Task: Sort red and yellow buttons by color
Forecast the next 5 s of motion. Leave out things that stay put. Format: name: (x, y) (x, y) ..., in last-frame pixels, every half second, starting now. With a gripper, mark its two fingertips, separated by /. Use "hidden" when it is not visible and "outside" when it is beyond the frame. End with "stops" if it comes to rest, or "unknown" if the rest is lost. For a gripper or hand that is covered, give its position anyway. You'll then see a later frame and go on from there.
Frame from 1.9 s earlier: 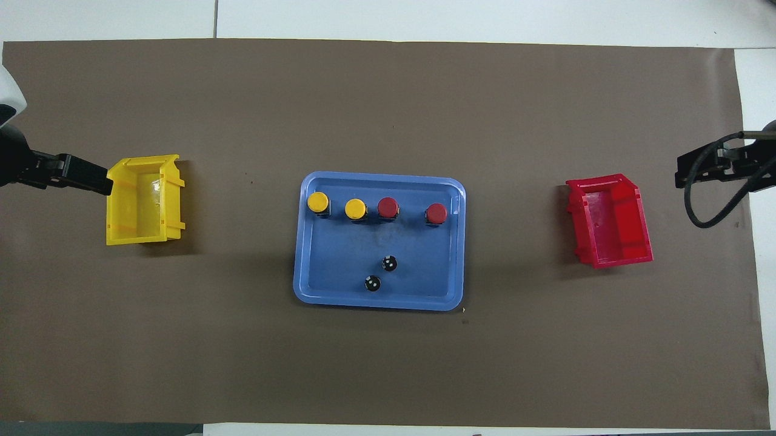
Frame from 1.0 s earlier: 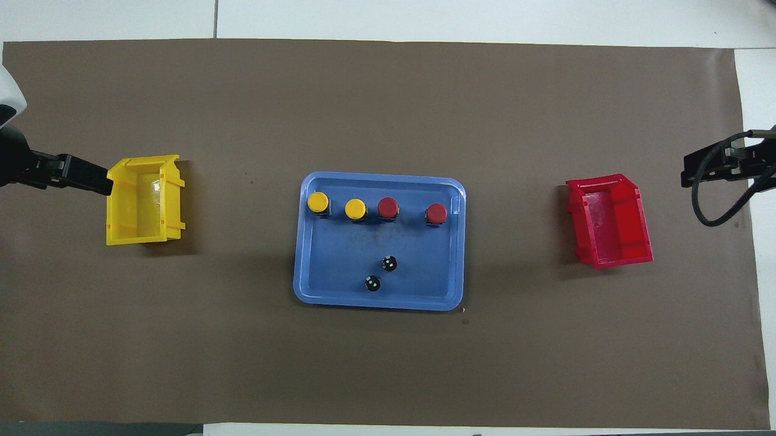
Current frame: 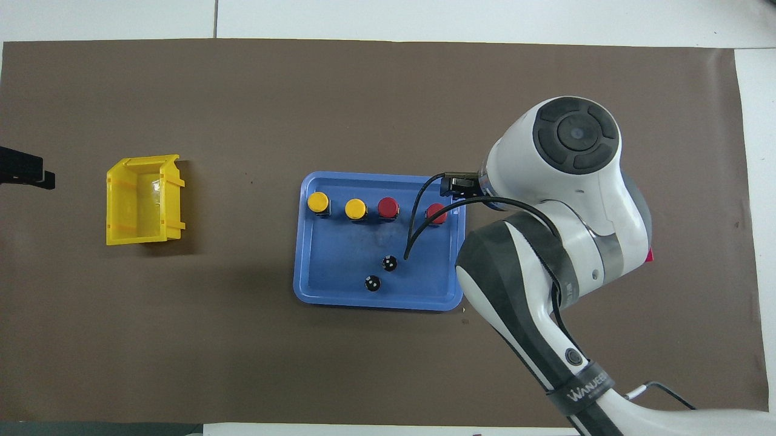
red button: (435, 214) (435, 214) (435, 214) hidden hidden hidden hidden (635, 235) (623, 235) (613, 242) (611, 245)
robot's left gripper: (47, 180)/outside (53, 185)/outside (69, 185)/(4, 191) (65, 189)/outside (65, 189)/outside (66, 190)/(1, 200) (63, 190)/outside (144, 160)/(86, 179) (287, 173)/(242, 194) (332, 188)/(293, 205) (332, 200)/(307, 210)
robot's right gripper: (511, 198)/(458, 193) (503, 199)/(453, 194) (481, 212)/(433, 210) (453, 225)/(412, 225) (453, 212)/(415, 212) (445, 211)/(425, 211) (537, 175)/(514, 175) (661, 226)/(639, 228) (646, 227)/(625, 230) (631, 235)/(611, 239) (626, 237)/(607, 240)

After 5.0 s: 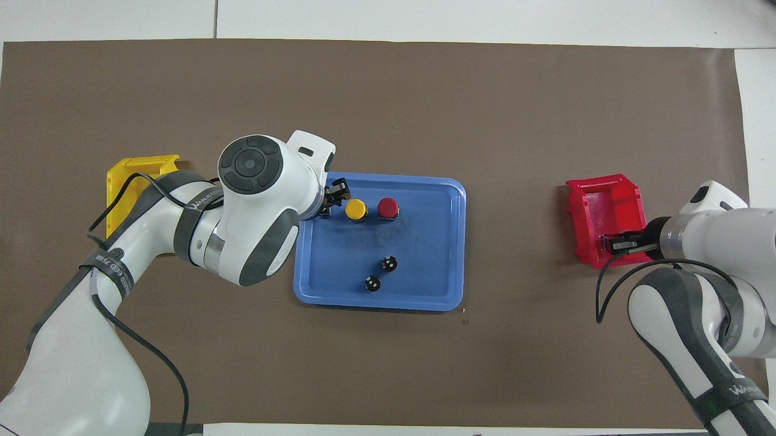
yellow button: hidden (319, 204) (293, 208) (122, 196) (114, 205) (129, 209) (141, 212) (142, 211) (141, 208) hidden (141, 208)
robot's left gripper: (333, 199)/(305, 211) (326, 199)/(308, 206) (296, 199)/(276, 209) (106, 191)/(83, 194) (102, 203)/(80, 204) (121, 208)/(101, 208) (140, 211)/(120, 212) (146, 211)/(113, 213) (122, 188)/(70, 192) (265, 175)/(215, 187) (361, 202)/(316, 214)
robot's right gripper: (626, 236)/(607, 240) (631, 235)/(603, 241) (616, 199)/(579, 205) (436, 177)/(397, 175) (396, 192)/(360, 192) (403, 192)/(367, 191) (407, 195)/(373, 193) (406, 207)/(372, 205) (401, 210)/(383, 210) (474, 168)/(454, 166) (608, 195)/(587, 195)

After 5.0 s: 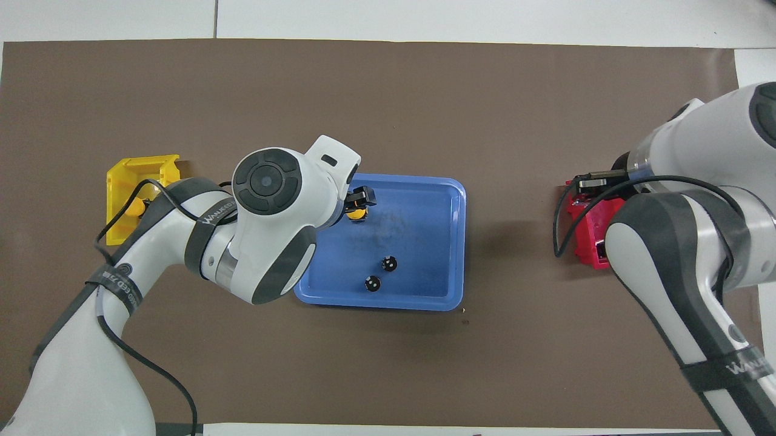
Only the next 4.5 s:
yellow button: (356, 210) hidden hidden (193, 153) (123, 153) (121, 165) (132, 174) (139, 180) stops
robot's left gripper: (359, 201)/(314, 213) (372, 204)/(334, 216) (363, 203)/(344, 210) (254, 159)/(232, 168) (106, 144)/(83, 150) (124, 159)/(103, 165) (134, 169)/(114, 174) (144, 176)/(124, 181) (149, 174)/(116, 182) (109, 163)/(66, 170)
robot's right gripper: (604, 193)/(583, 194) (633, 205)/(613, 207) (622, 211)/(604, 213) (613, 208)/(596, 210) (626, 204)/(591, 208) (653, 192)/(607, 199) (733, 187)/(670, 187) outside/(742, 191) outside/(742, 198) outside/(718, 199)

